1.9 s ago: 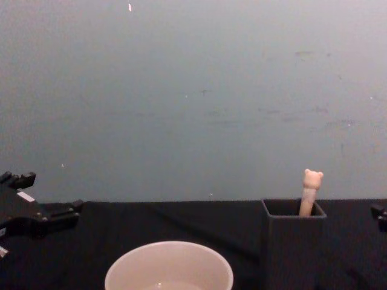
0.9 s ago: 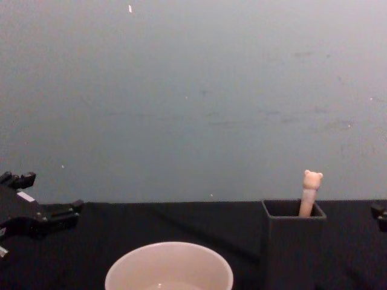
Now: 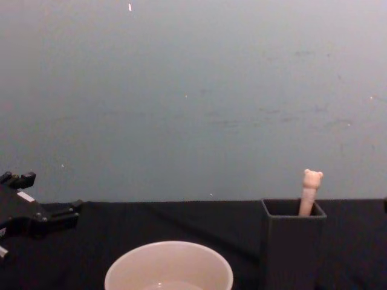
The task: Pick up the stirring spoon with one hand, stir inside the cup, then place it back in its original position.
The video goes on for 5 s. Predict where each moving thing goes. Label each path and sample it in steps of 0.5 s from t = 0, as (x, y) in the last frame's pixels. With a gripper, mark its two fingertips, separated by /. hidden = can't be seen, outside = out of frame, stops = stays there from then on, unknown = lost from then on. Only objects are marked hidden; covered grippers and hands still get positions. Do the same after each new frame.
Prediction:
metal spoon with pink bear handle: (300, 236) (300, 236) (300, 236) (300, 236) (300, 236) (300, 236) (300, 236) (300, 236) (301, 235) (301, 234) (302, 218)
robot's right gripper: outside outside (351, 228)/(378, 198) (321, 208)/(349, 186) (302, 196)/(331, 178) (297, 192)/(325, 176) (298, 192)/(326, 176) (300, 190)/(322, 177) (308, 186)/(317, 181) (310, 186)/(317, 182) (311, 171)/(317, 168)

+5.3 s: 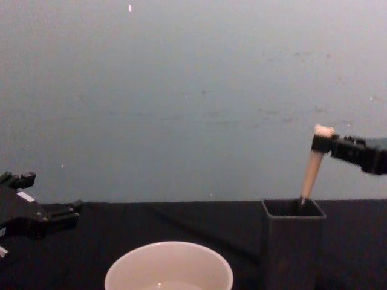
metal spoon with pink bear handle: (304, 196) (291, 129) (249, 129) (202, 191) (177, 235) (159, 243) (166, 226) (196, 235) (183, 249) (163, 250) (164, 233)
robot's right gripper: (317, 144)/(323, 143) (322, 56)/(327, 57) (269, 63)/(274, 64) (207, 135)/(213, 130) (179, 183)/(185, 175) (153, 195)/(160, 187) (160, 172)/(167, 166) (192, 179)/(199, 173) (196, 197)/(201, 190) (156, 202)/(162, 195) (159, 178)/(166, 173)

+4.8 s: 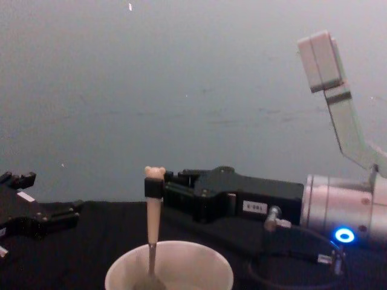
metal spoon with pink bear handle: (153, 239) (181, 225) (177, 244) (174, 263) (160, 243) (173, 246) (193, 254) (178, 259) (159, 251) (180, 235) (191, 228)
robot's right gripper: (150, 186)/(157, 180) (179, 172)/(186, 168) (202, 188)/(208, 183) (178, 207)/(185, 200) (151, 193)/(158, 187) (186, 175)/(192, 170) (216, 194)/(221, 188) (177, 205)/(183, 198) (154, 199)/(161, 192) (185, 184)/(191, 179) (201, 174)/(207, 170)

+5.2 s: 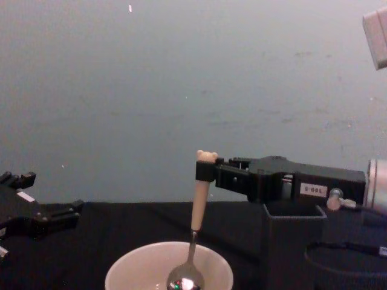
metal spoon with pink bear handle: (195, 225) (203, 205) (238, 162) (279, 132) (307, 142) (305, 176) (300, 209) (299, 227) (298, 233) (298, 236) (297, 236)
robot's right gripper: (201, 169)/(208, 166) (210, 149)/(217, 147) (245, 101)/(251, 102) (301, 72)/(307, 74) (335, 83)/(340, 85) (321, 122)/(327, 122) (310, 158)/(316, 158) (307, 178)/(313, 177) (307, 187)/(313, 185) stops

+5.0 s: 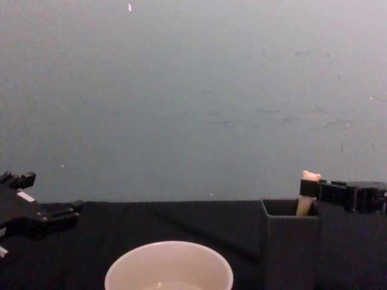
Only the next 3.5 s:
robot's right gripper: (306, 189)/(312, 187) (301, 189)/(314, 187) (294, 190)/(320, 186) (302, 158)/(333, 156) (338, 150)/(381, 142) (339, 216)/(384, 197) (339, 220)/(384, 201) (339, 220)/(384, 201)

